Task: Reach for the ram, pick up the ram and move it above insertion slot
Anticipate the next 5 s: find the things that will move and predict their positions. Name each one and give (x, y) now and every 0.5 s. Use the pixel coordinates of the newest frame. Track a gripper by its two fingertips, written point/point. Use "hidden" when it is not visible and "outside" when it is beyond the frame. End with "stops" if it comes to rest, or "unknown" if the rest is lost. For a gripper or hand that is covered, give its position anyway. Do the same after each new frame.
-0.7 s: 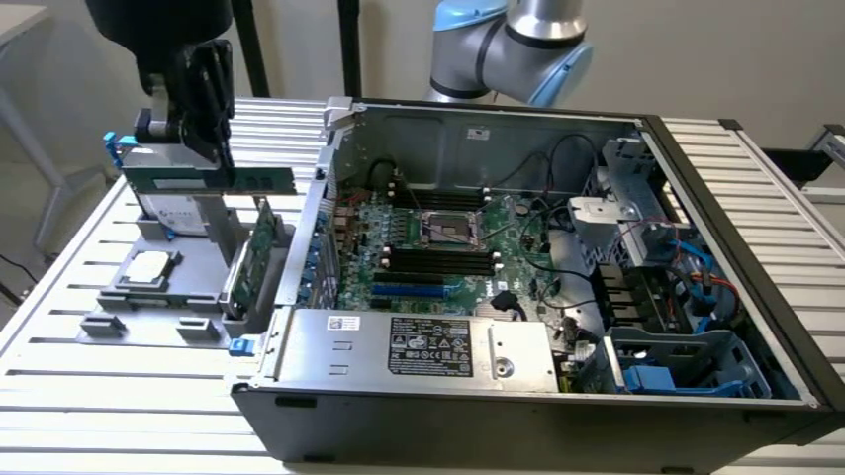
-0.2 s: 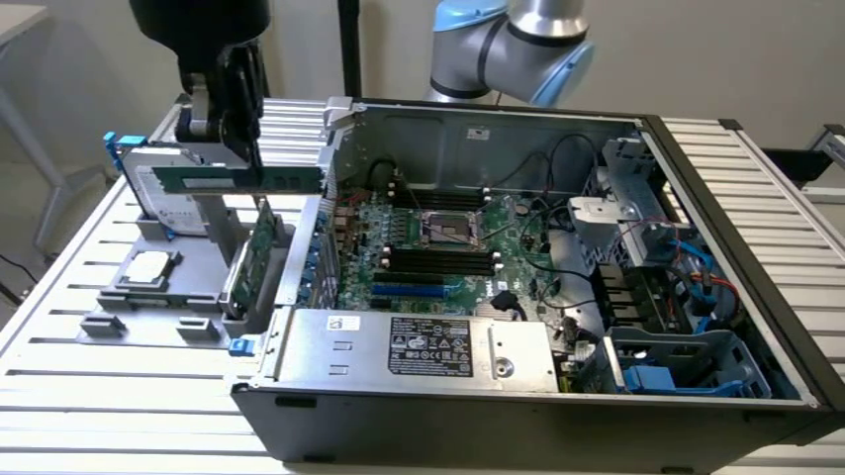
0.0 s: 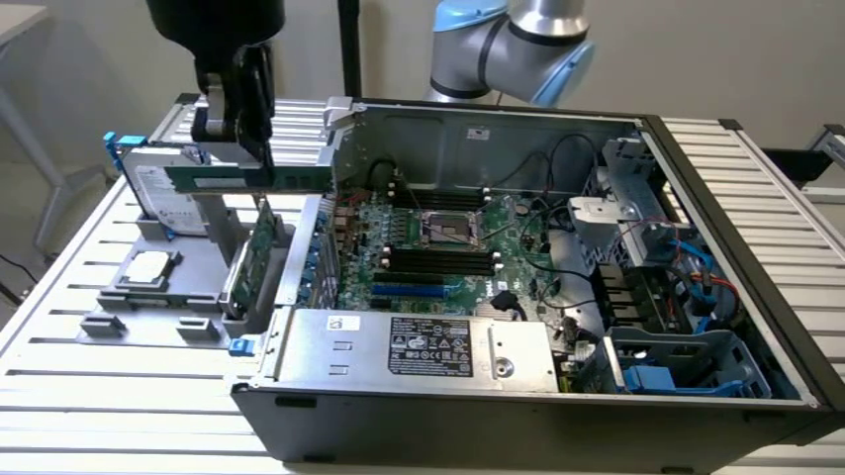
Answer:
green RAM stick: (251, 179) (281, 179) (310, 178) (336, 176) (362, 174) (386, 170) (406, 164) (424, 162) (440, 163) (449, 168) (454, 173)
black robot gripper: (257, 182)/(261, 175) (287, 181)/(290, 175) (316, 181)/(318, 174) (343, 180)/(345, 173) (371, 178)/(372, 172) (397, 174)/(398, 167) (417, 168)/(418, 162) (436, 165)/(435, 159) (452, 166)/(451, 159) (460, 171)/(459, 164) (465, 175)/(463, 169)

